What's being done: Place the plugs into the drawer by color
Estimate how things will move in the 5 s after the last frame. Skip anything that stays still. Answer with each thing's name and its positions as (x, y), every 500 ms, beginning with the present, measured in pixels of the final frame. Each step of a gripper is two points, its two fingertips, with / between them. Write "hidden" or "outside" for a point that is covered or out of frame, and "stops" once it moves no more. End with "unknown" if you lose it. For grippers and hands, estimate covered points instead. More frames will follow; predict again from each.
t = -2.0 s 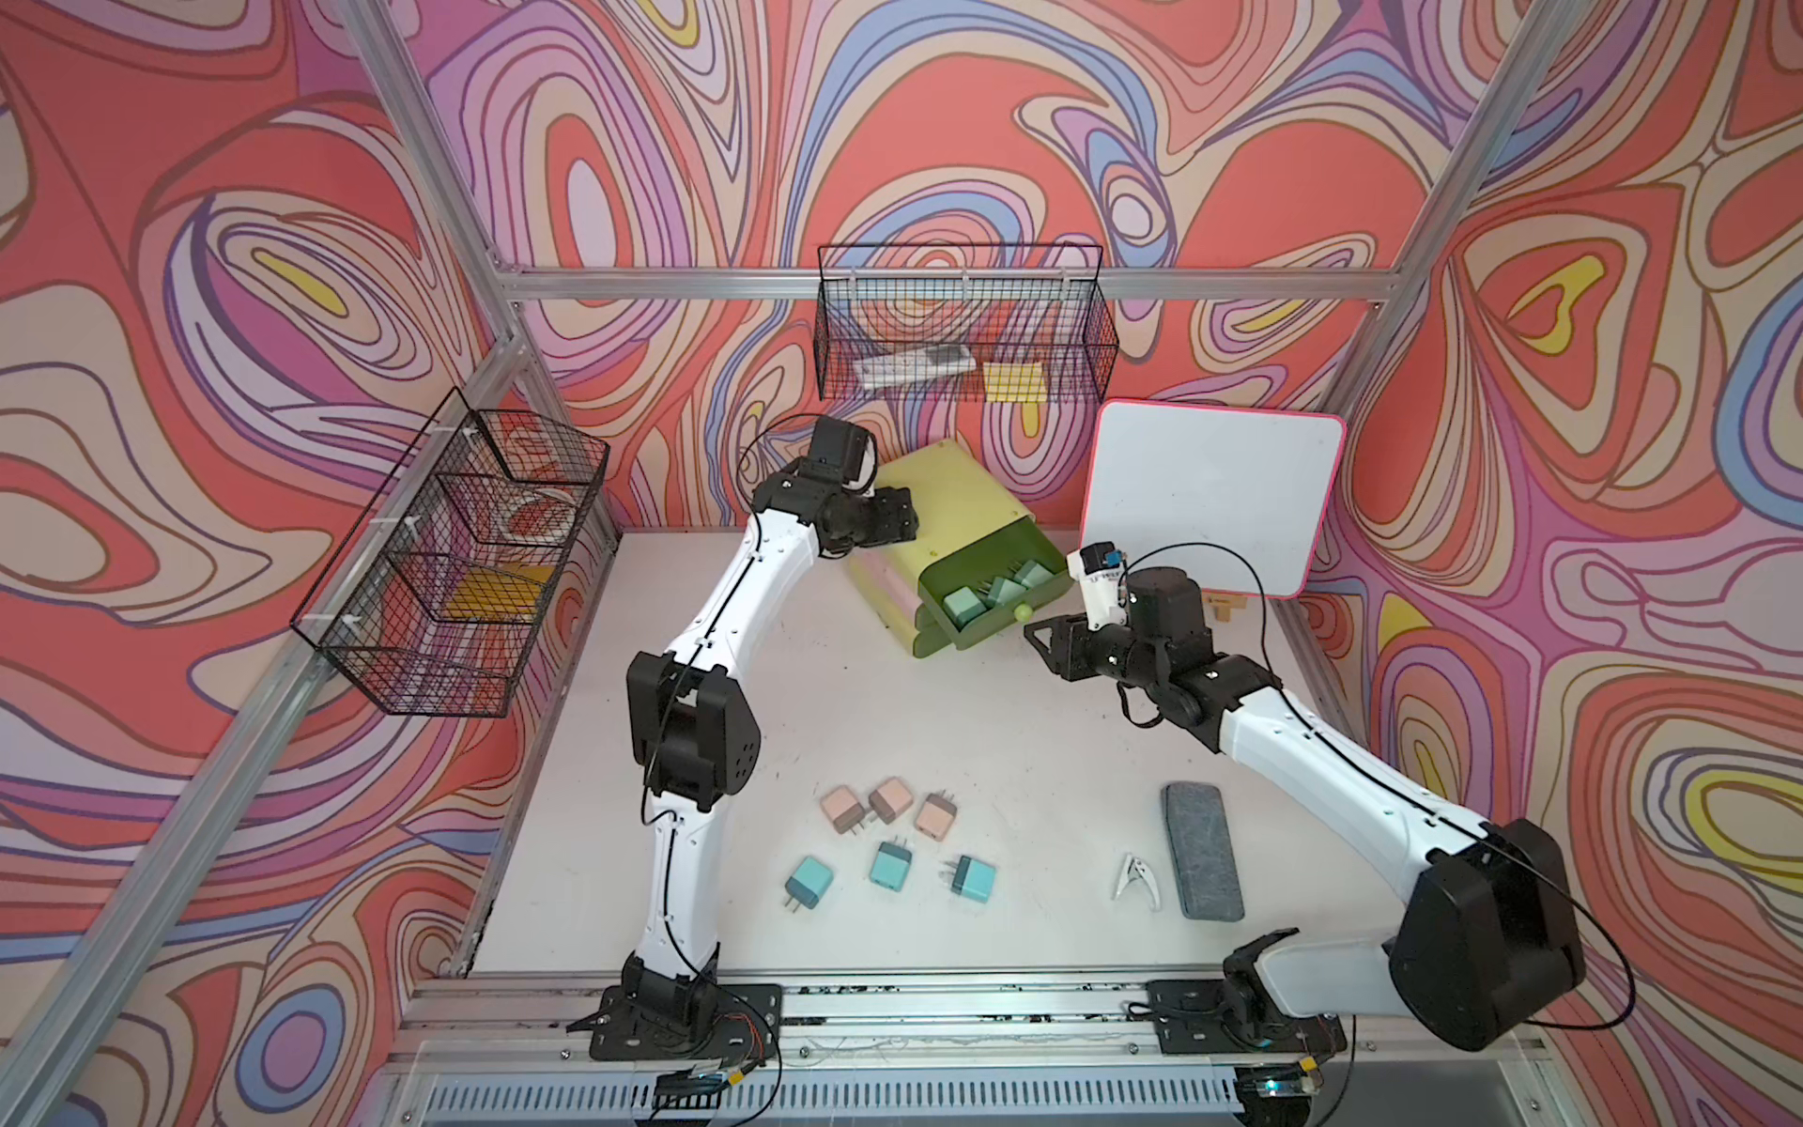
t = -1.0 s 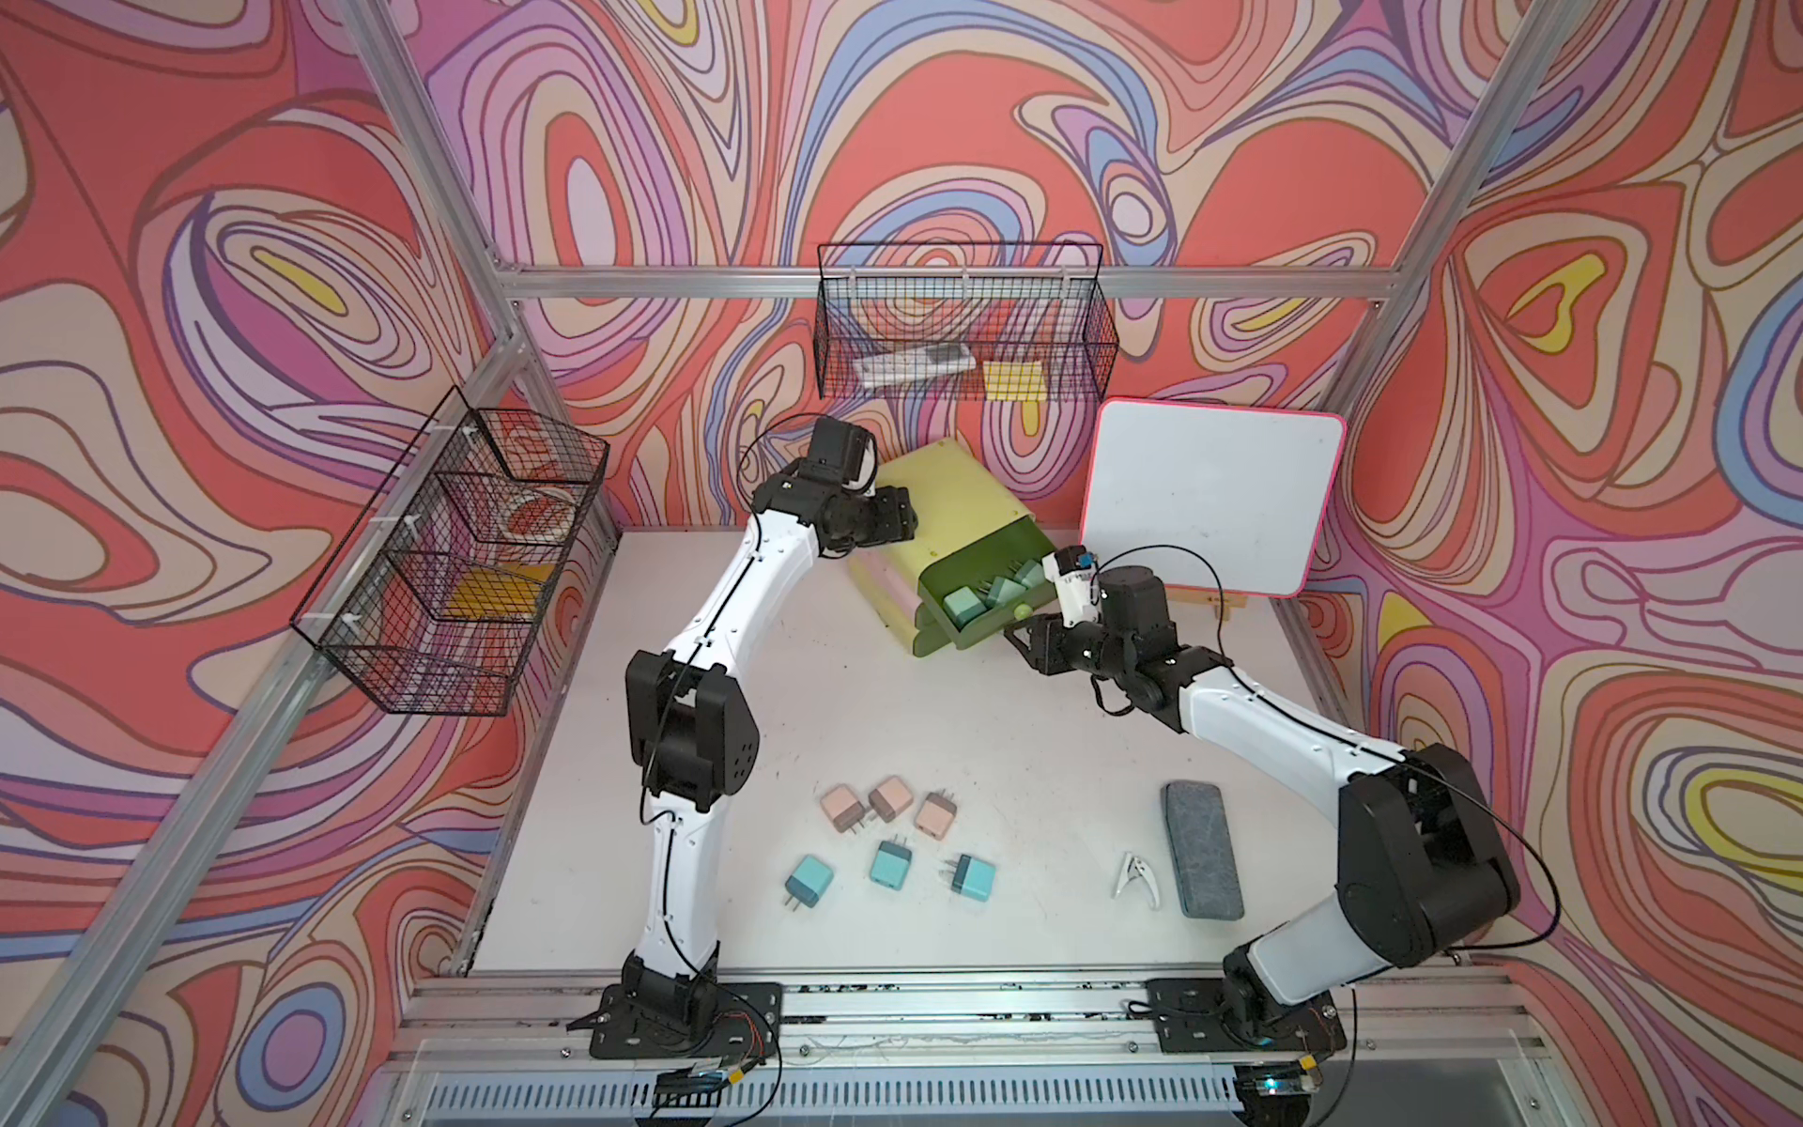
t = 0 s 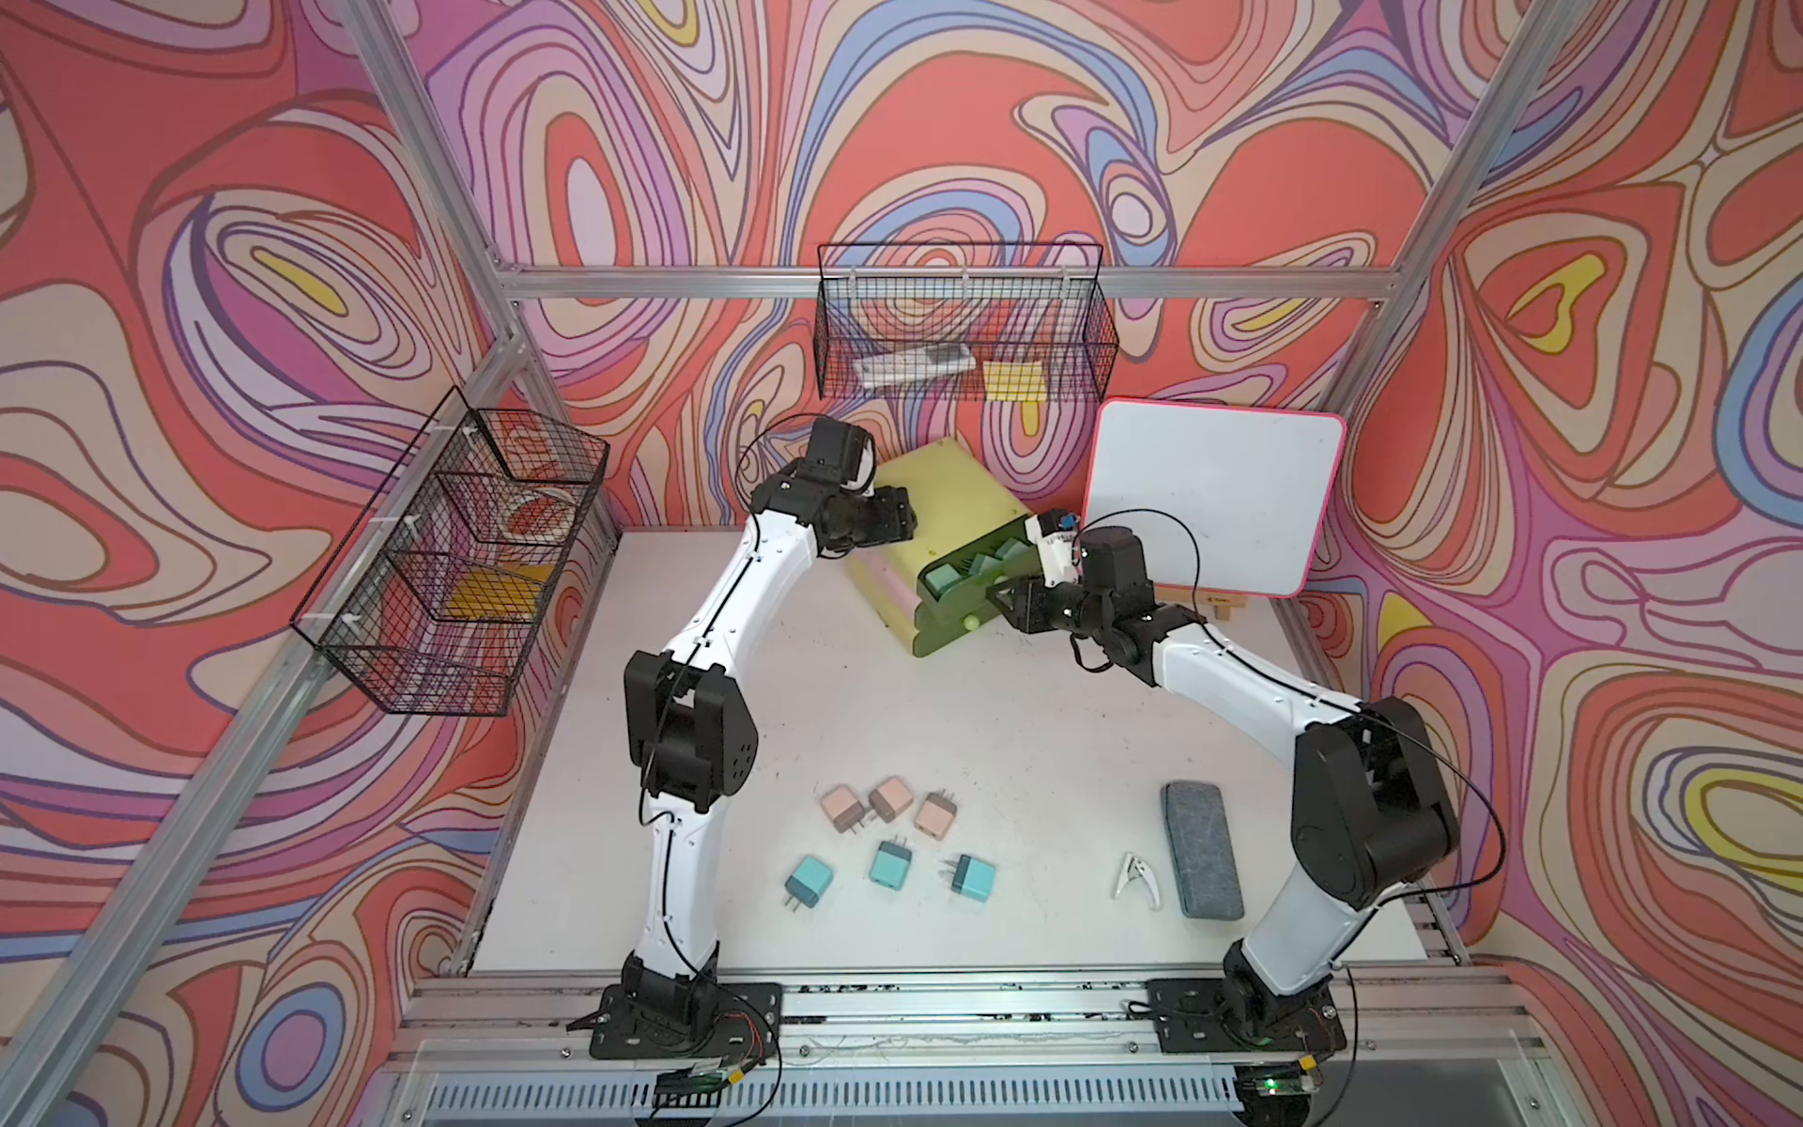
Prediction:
green drawer with teal plugs: (969, 558) (955, 544) (950, 537) stops
green drawer with round knob: (941, 561) (941, 561) (941, 561) (941, 561) (941, 561) (941, 561) (941, 561) (941, 561) (948, 569) (960, 583) (972, 597)

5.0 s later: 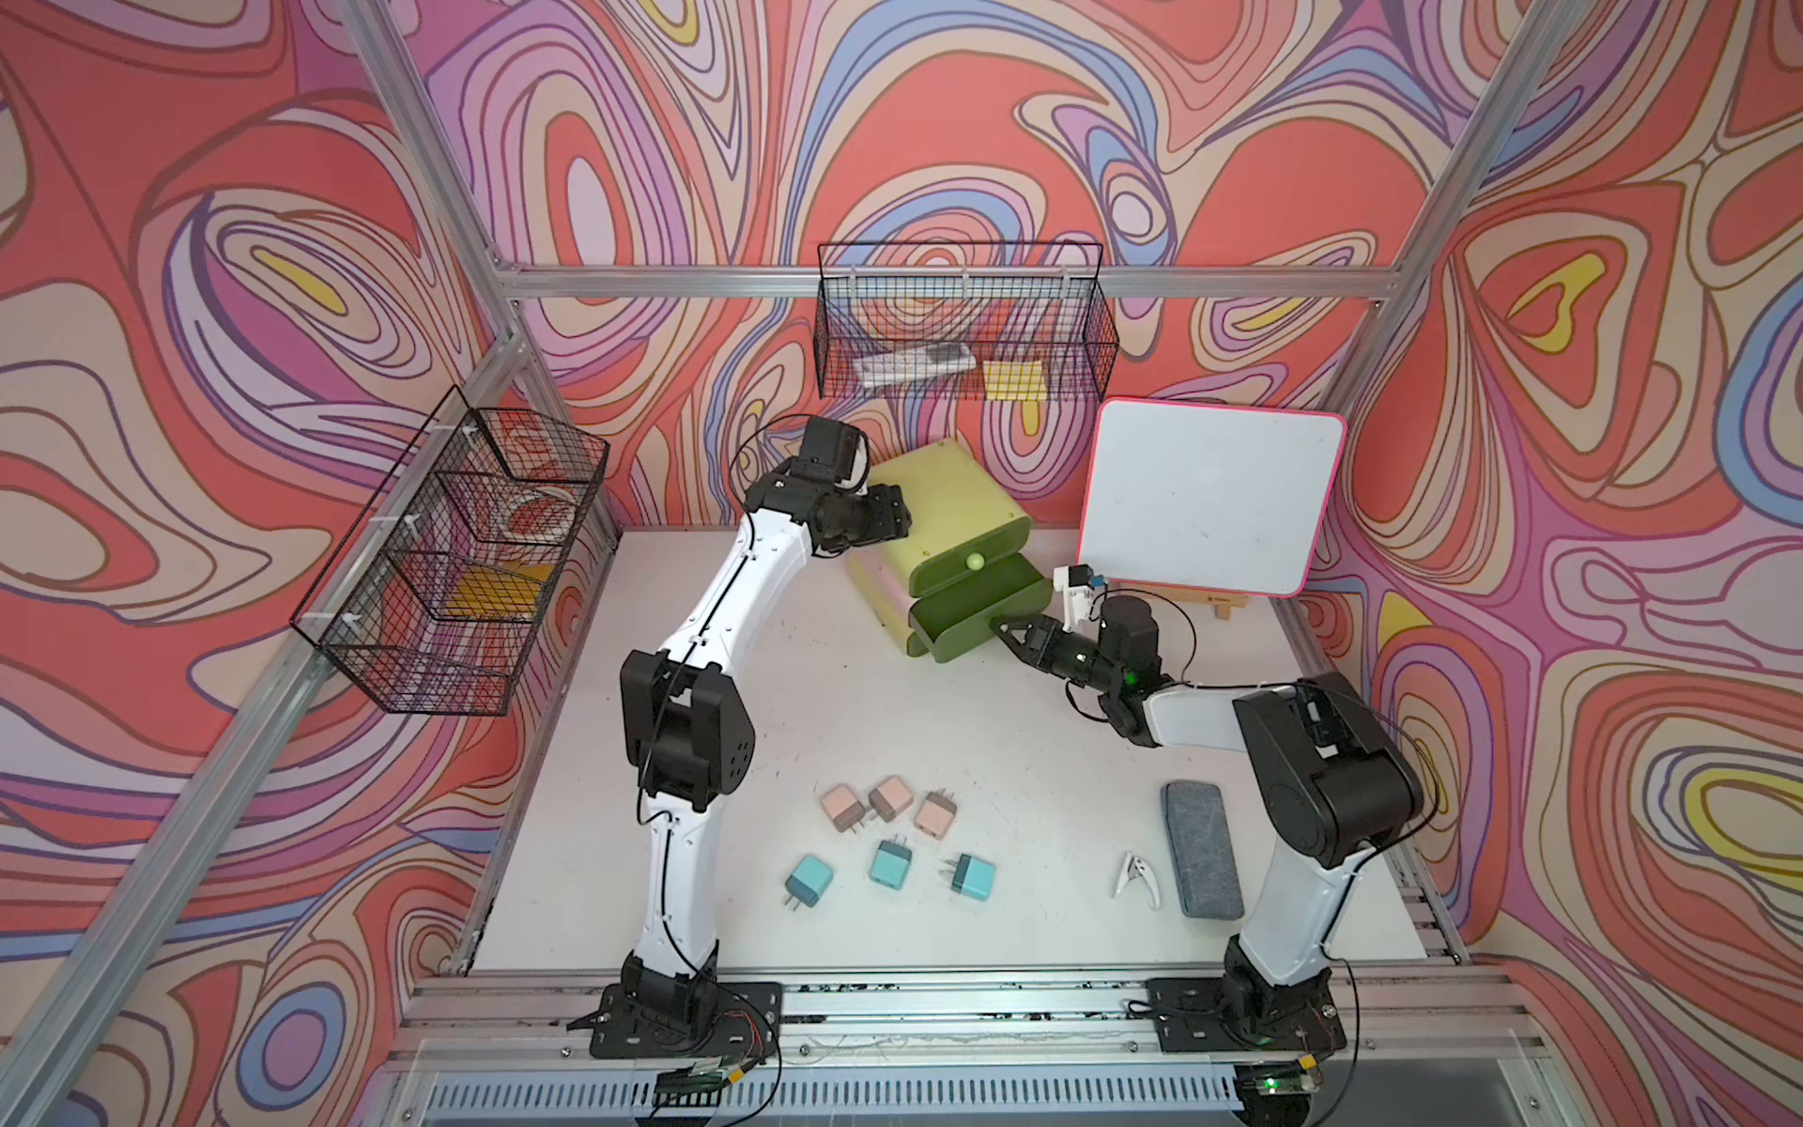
right gripper: (997, 620)/(997, 634) (1000, 645)/(1000, 659) (993, 655)/(993, 669) (983, 662)/(986, 676) (947, 718)/(975, 758) (929, 778)/(957, 817) (917, 823)/(945, 863) (923, 812)/(951, 846) (918, 804)/(959, 818) stops

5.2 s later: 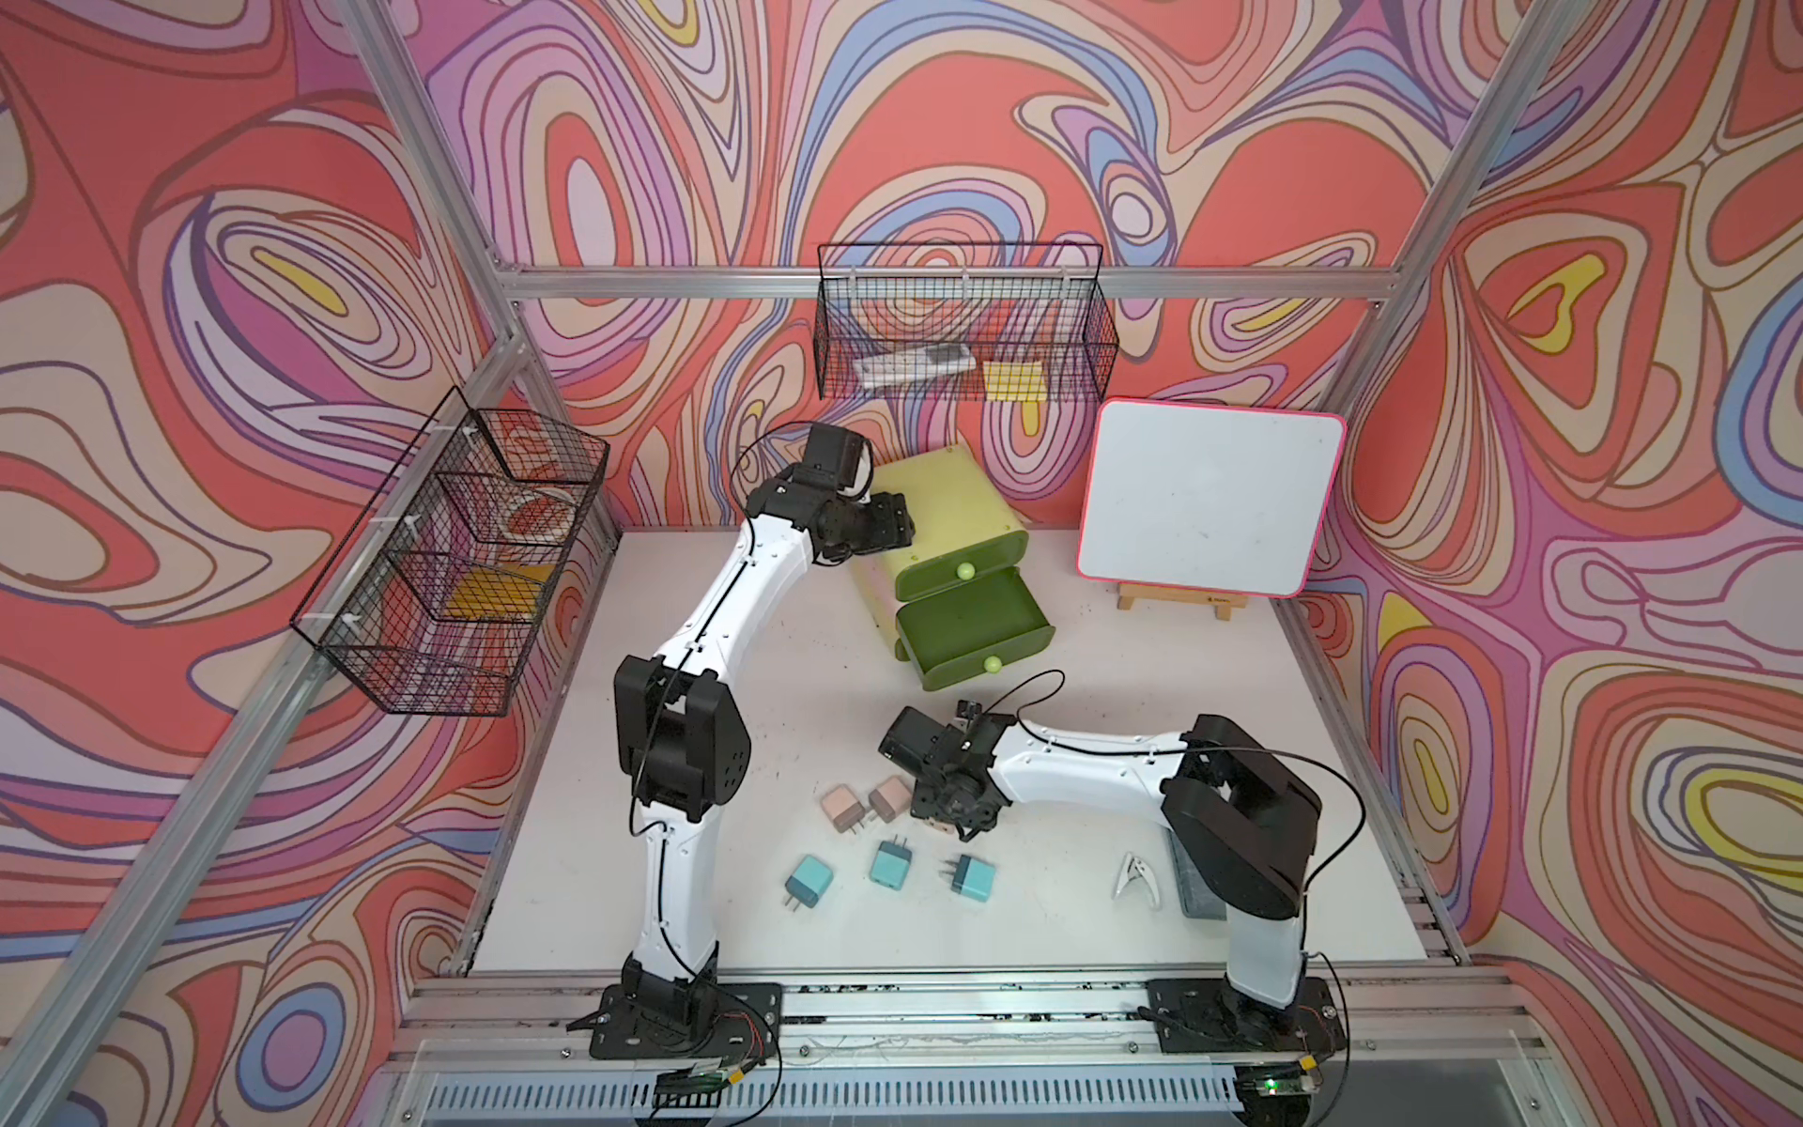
pink plug: (938, 811) (942, 799) (946, 740) (944, 648) (952, 644) (959, 644) stops
right gripper: (916, 811)/(958, 828) (924, 803)/(962, 814) (927, 746)/(960, 758) (924, 654)/(958, 662) (932, 652)/(968, 652) (935, 650)/(973, 647) (933, 649)/(976, 646) (933, 656)/(977, 652) (890, 771)/(923, 800) (875, 784)/(903, 817) (869, 786)/(899, 820)

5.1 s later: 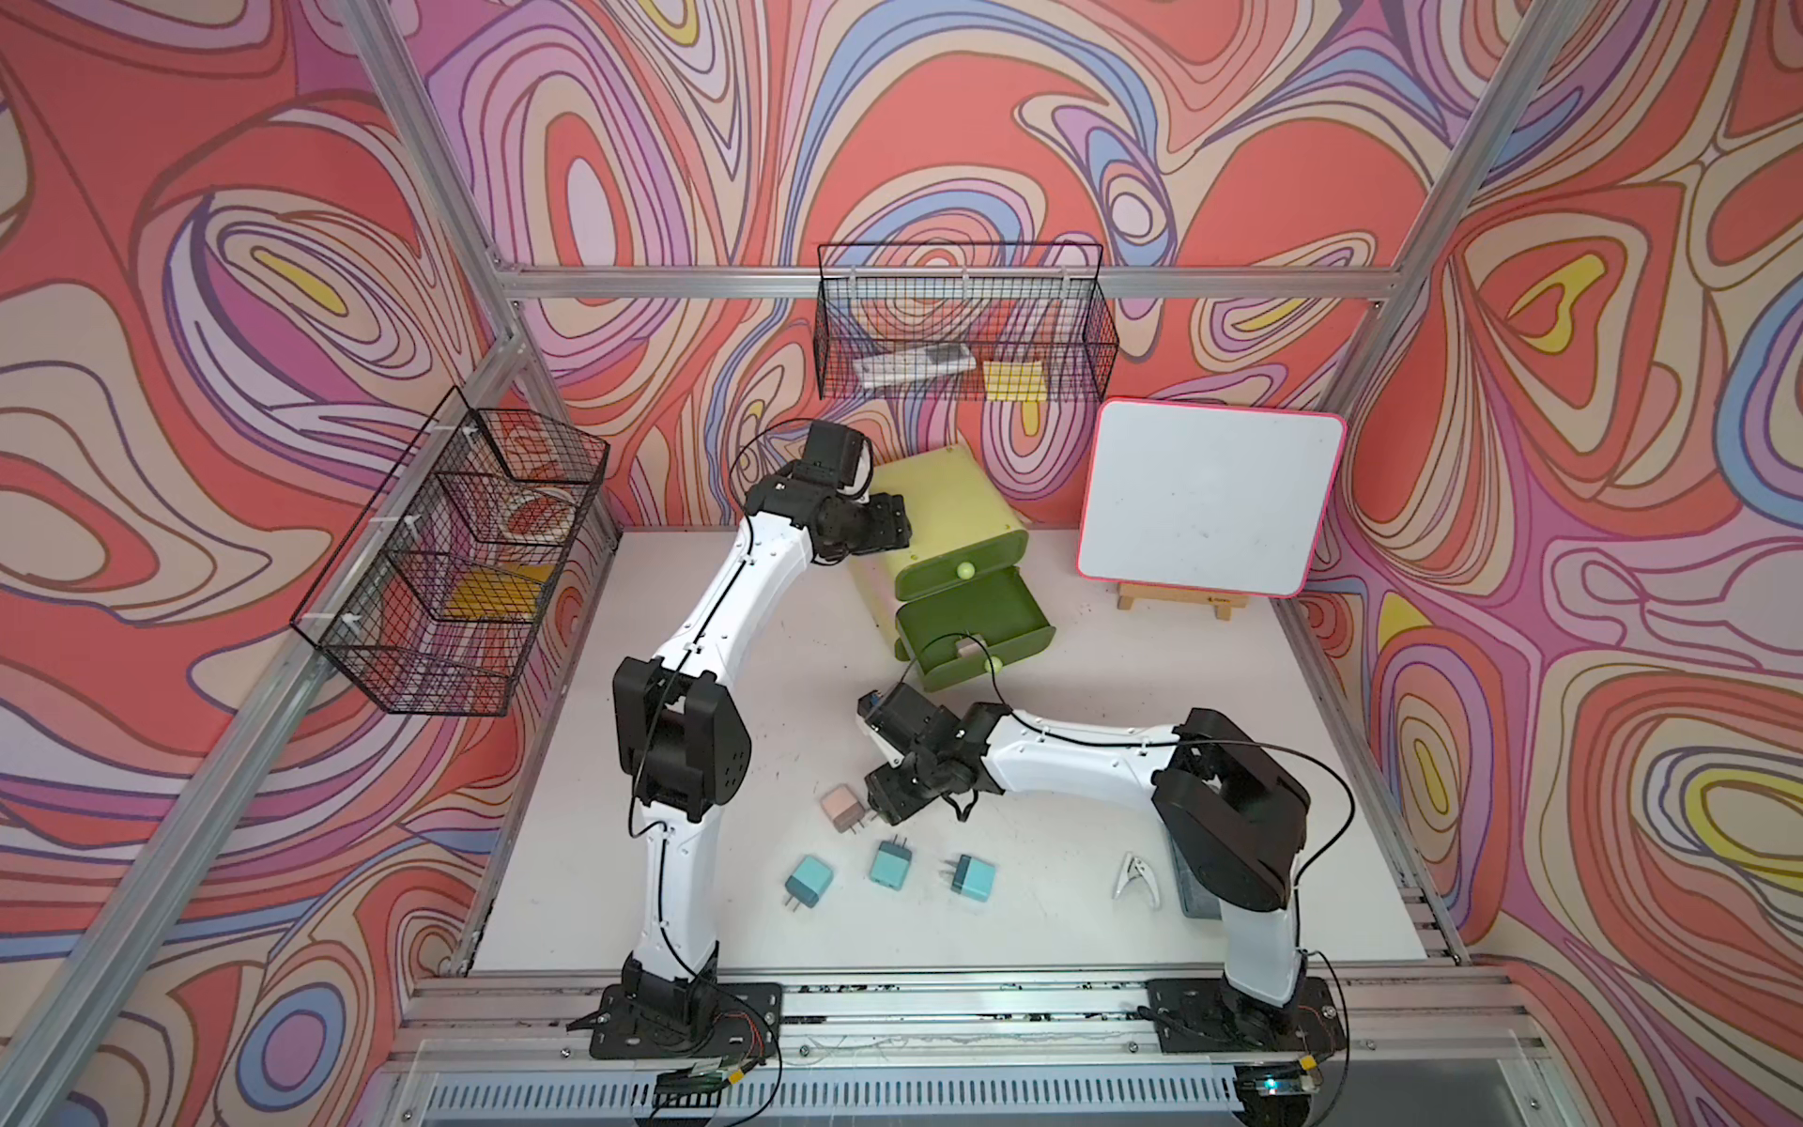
pink plug: (890, 800) (890, 800) (890, 800) (888, 800) (885, 800) (889, 794) (932, 727) (969, 663) (973, 642) stops
right gripper: (868, 786)/(899, 820) (868, 786)/(899, 820) (868, 786)/(899, 820) (865, 786)/(896, 820) (865, 786)/(893, 820) (869, 780)/(898, 815) (914, 715)/(941, 750) (952, 651)/(976, 684) (957, 631)/(979, 662) (956, 624)/(979, 655) (961, 616)/(982, 648)

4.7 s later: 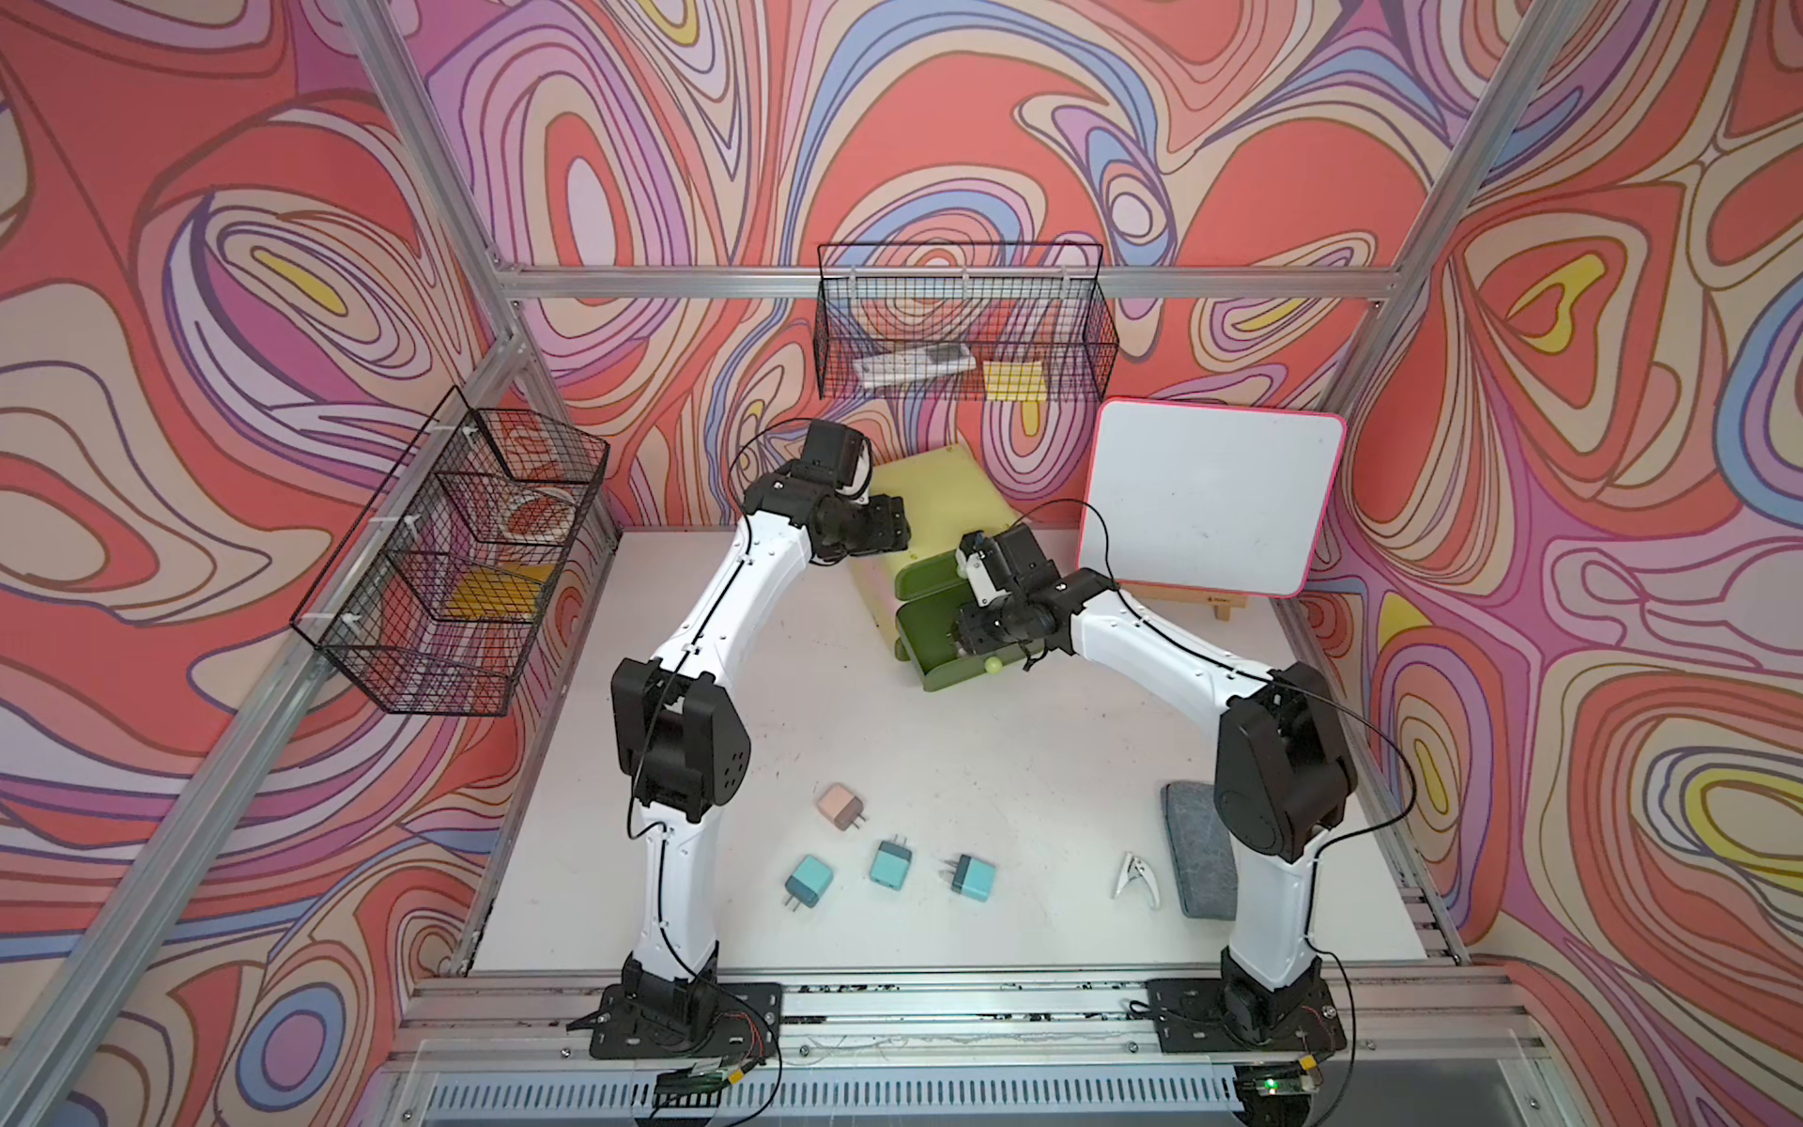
pink plug: (972, 634) (976, 630) (976, 631) (976, 634) (985, 627) (1003, 613) stops
right gripper: (955, 623)/(978, 654) (965, 611)/(985, 644) (963, 616)/(985, 648) (959, 624)/(981, 655) (968, 615)/(990, 647) (986, 599)/(1006, 633) (991, 597)/(1010, 631) (988, 598)/(1008, 632) (955, 644)/(978, 677) (864, 774)/(895, 808) (830, 809)/(862, 845)

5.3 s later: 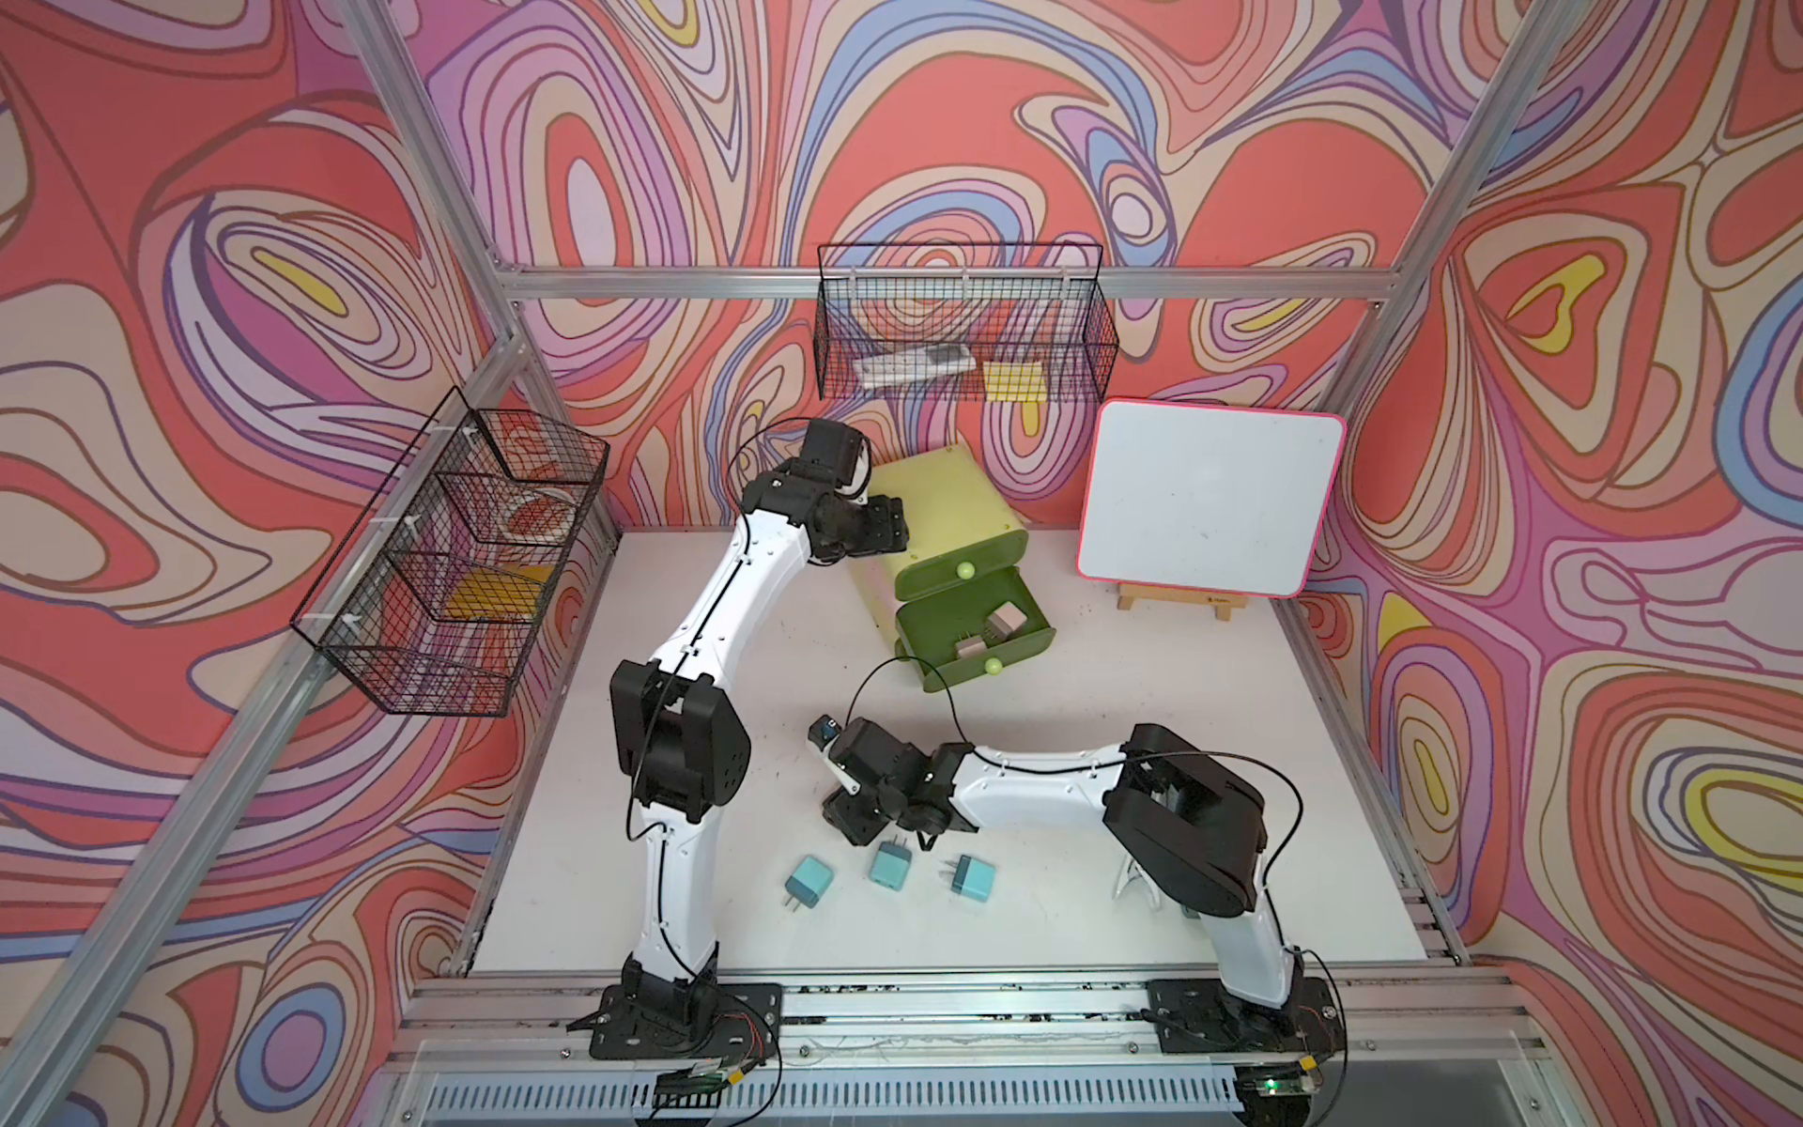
pink plug: (839, 806) (865, 792) (934, 676) (939, 643) (925, 637) (919, 631) (922, 631) (929, 630) stops
left gripper: (907, 547)/(901, 499) (907, 547)/(901, 499) (907, 549)/(901, 501) (907, 549)/(901, 502) (907, 549)/(901, 502) (907, 549)/(901, 502) (907, 548)/(901, 500) (898, 522)/(890, 474) (877, 468)/(866, 421) stops
right gripper: (825, 806)/(856, 840) (848, 786)/(879, 823) (919, 666)/(943, 700) (925, 631)/(948, 668) (908, 623)/(931, 665) (902, 620)/(924, 665) (897, 618)/(921, 665) (916, 629)/(940, 677) (968, 667)/(992, 717) (982, 693)/(1008, 747) (980, 693)/(1006, 747)

